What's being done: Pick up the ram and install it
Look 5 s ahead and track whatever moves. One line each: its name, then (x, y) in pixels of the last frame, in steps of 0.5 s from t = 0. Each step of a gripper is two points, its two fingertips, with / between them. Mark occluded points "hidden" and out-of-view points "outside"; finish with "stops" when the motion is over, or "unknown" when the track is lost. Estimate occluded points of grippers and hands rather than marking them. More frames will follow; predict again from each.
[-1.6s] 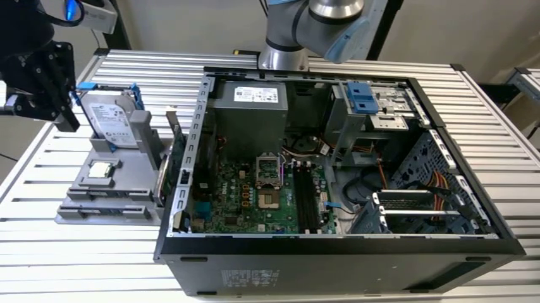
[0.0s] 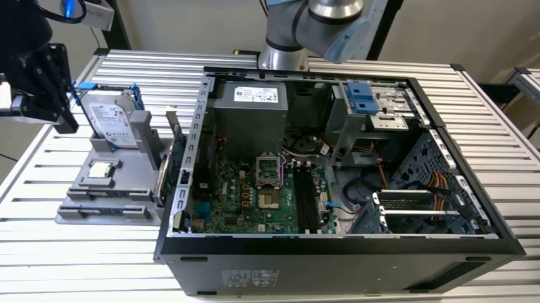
gripper: (70, 130)/(70, 130) (70, 130)/(70, 130) (70, 130)/(70, 130) (70, 130)/(70, 130) (74, 101)/(55, 149) (74, 101)/(55, 149) (74, 101)/(55, 149) (75, 102)/(55, 149) (77, 104)/(54, 151) (79, 106)/(54, 153) (81, 108)/(53, 155)

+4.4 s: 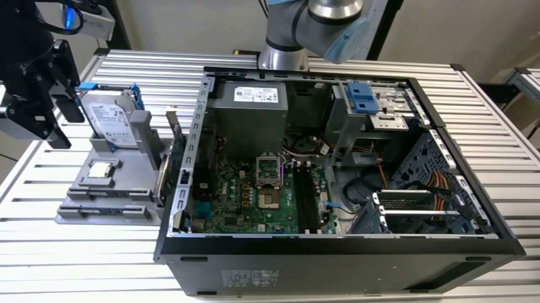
gripper: (79, 106)/(54, 153) (81, 108)/(53, 154) (82, 109)/(53, 156) (83, 111)/(55, 158) (84, 113)/(57, 160) (85, 115)/(58, 161) (86, 116)/(59, 162) (86, 116)/(59, 163) (87, 118)/(60, 164) stops

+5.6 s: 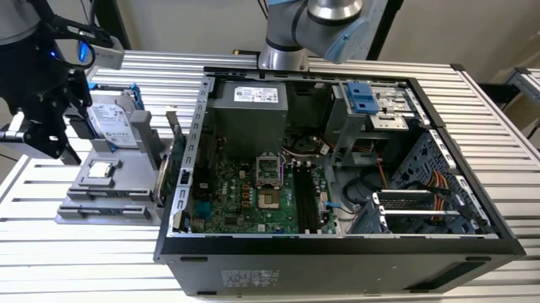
gripper: (90, 123)/(64, 169) (91, 125)/(66, 171) (92, 126)/(67, 172) (92, 128)/(68, 173) (93, 129)/(69, 175) (94, 130)/(70, 176) (94, 132)/(70, 178) (94, 134)/(70, 180) stops

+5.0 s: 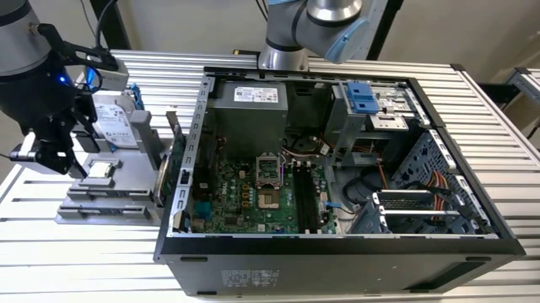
gripper: (95, 138)/(71, 184) (95, 139)/(72, 185) (96, 140)/(73, 186) (96, 141)/(73, 187) (97, 142)/(74, 188) (97, 143)/(74, 189) (98, 145)/(75, 190) stops

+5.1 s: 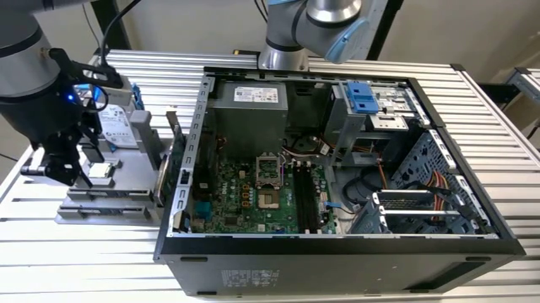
gripper: (99, 148)/(77, 194) (100, 149)/(77, 195) (100, 151)/(78, 196) (101, 153)/(79, 198) (101, 154)/(79, 200) (102, 156)/(80, 202) (102, 158)/(81, 204) (102, 160)/(81, 206) (103, 162)/(82, 208) stops

